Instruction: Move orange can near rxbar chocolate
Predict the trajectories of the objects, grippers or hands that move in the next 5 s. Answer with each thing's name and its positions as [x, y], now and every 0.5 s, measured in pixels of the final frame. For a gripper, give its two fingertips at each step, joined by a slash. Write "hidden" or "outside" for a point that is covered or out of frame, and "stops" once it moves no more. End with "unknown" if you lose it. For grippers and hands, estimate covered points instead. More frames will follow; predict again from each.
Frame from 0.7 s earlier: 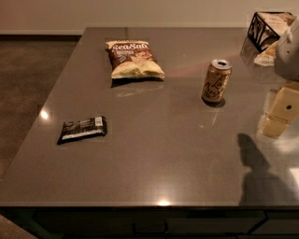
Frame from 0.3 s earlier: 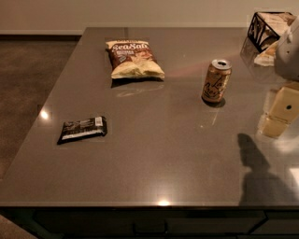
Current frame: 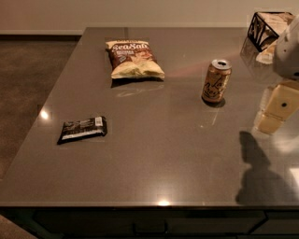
orange soda can: [217, 81] [217, 81] [217, 81] [217, 81] [217, 81] [216, 82] [216, 82] [211, 80] [192, 84] [167, 89] [154, 95]
robot gripper: [260, 134]/[259, 59] [244, 116]/[267, 59] [228, 98]/[265, 56] [215, 86]/[252, 55] [209, 82]/[240, 58] [208, 80]/[228, 62] [207, 79]/[217, 66] [202, 77]/[212, 65] [185, 82]/[194, 68] [161, 89]/[170, 73] [147, 96]/[156, 78]

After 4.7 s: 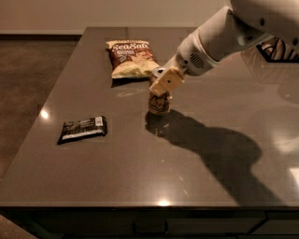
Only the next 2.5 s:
orange soda can: [160, 91] [151, 97] [141, 103] [134, 107] [130, 108] [128, 109]
robot gripper: [154, 91]/[162, 75] [144, 98]/[152, 80] [134, 105]/[143, 86] [127, 111]/[135, 90] [123, 117]/[132, 85] [120, 123]/[130, 79]

